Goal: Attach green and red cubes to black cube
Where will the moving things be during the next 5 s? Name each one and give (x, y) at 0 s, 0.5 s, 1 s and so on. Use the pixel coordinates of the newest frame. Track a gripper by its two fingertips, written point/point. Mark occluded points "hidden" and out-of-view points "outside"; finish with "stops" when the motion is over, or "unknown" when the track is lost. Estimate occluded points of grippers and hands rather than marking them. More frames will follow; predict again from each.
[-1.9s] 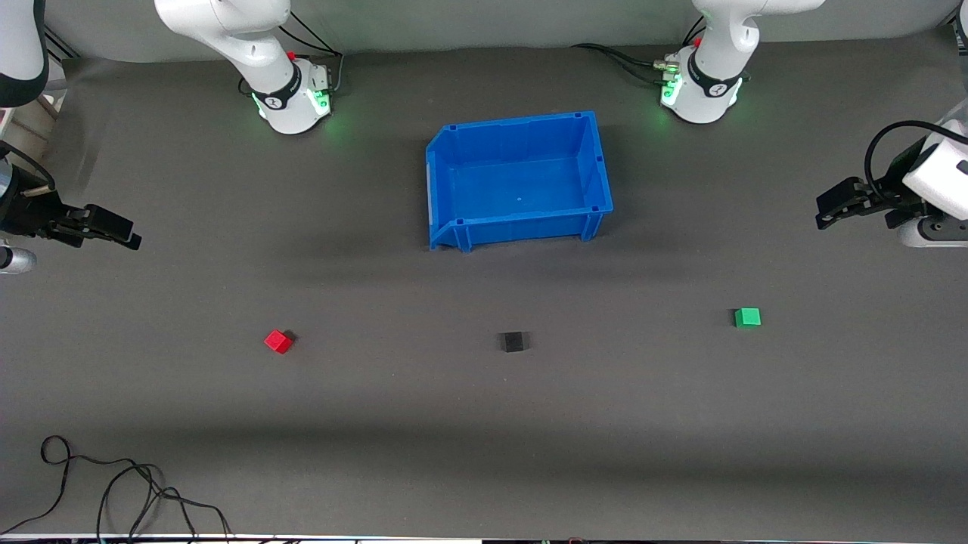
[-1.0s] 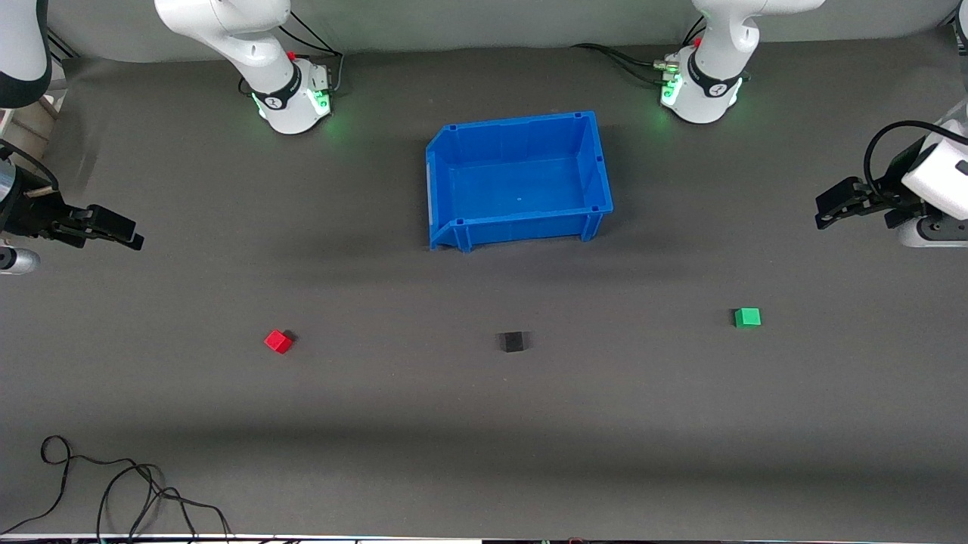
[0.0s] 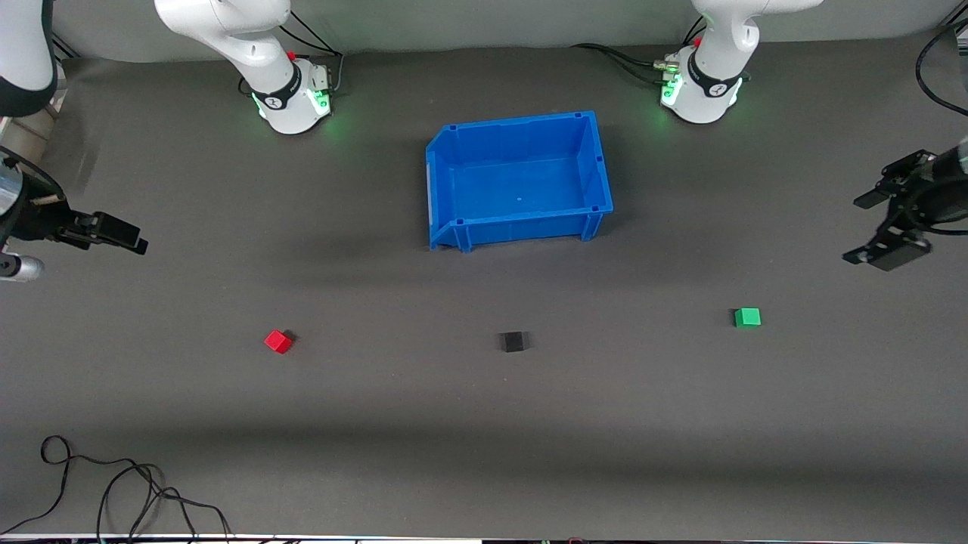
red cube: (278, 342) (278, 342) (278, 342) (278, 342) (278, 342) (278, 342) (278, 342) (281, 345) (299, 349) (350, 341) (401, 334)
green cube: (747, 317) (747, 317) (747, 317) (747, 317) (747, 317) (747, 317) (747, 317) (747, 318) (741, 321) (707, 325) (672, 328)
robot's left gripper: (849, 258)/(858, 208) (870, 275)/(857, 220) (822, 303)/(807, 254) (794, 322)/(782, 278) (775, 324)/(764, 284) (764, 326)/(752, 288) (758, 328)/(747, 291) (752, 327)/(742, 299) (758, 337)/(751, 321) (737, 346)/(734, 329) (678, 343)/(679, 326)
robot's right gripper: (93, 245)/(145, 250) (164, 274)/(204, 293) (224, 318)/(260, 341) (245, 333)/(277, 354) (258, 340)/(286, 361) (267, 344)/(285, 358) (271, 348)/(282, 357) (271, 351)/(281, 360) (284, 353)/(292, 366) (322, 344)/(325, 361) (388, 327)/(389, 345)

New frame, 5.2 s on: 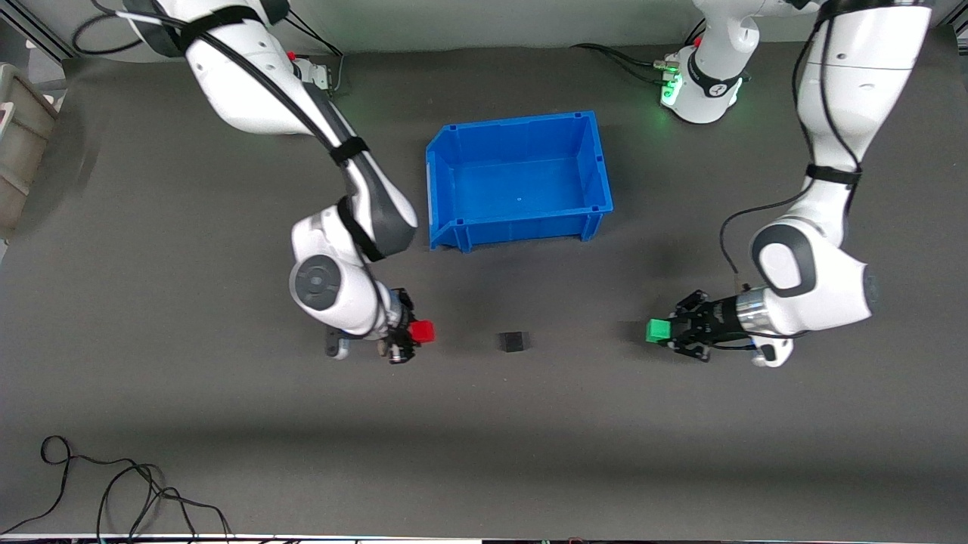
red cube: (422, 331) (465, 339) (484, 343) (496, 334) stops
green cube: (658, 329) (612, 328) (581, 330) (558, 337) (550, 339) (542, 341) stops
robot's left gripper: (659, 343)/(660, 326) (611, 341)/(614, 325) (577, 340)/(579, 324) (560, 350)/(561, 334) (556, 351)/(558, 335) (544, 352)/(546, 335) (538, 356)/(539, 339) (541, 367)/(543, 332) (591, 368)/(599, 327) (718, 342)/(737, 302) (801, 294)/(836, 264)
robot's right gripper: (416, 327)/(416, 345) (459, 333)/(458, 350) (481, 334)/(480, 351) (489, 327)/(488, 344) (489, 328)/(488, 344) (490, 330)/(489, 346) (495, 327)/(494, 343) (495, 327)/(494, 343) (495, 321)/(494, 356) (447, 320)/(451, 364) (275, 268)/(302, 315)

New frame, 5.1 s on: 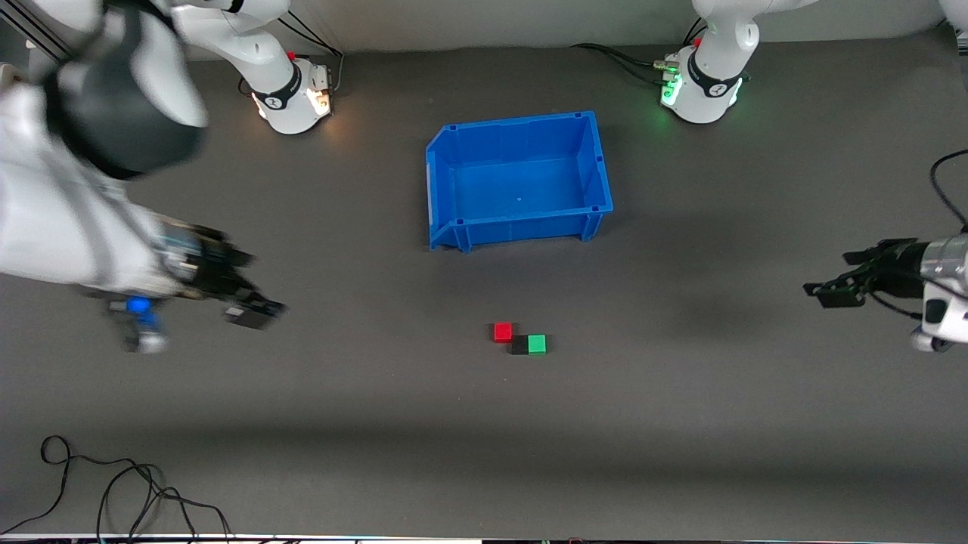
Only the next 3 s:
robot's left gripper: (808, 288)/(845, 260) (836, 256)/(887, 247) (816, 240)/(880, 242) (820, 239)/(884, 242) (827, 232)/(892, 236) stops
robot's right gripper: (249, 263)/(277, 308) (84, 247)/(131, 267) (91, 263)/(144, 273) (105, 260)/(160, 268) (64, 244)/(118, 254) (80, 238)/(133, 246) (87, 238)/(139, 246)

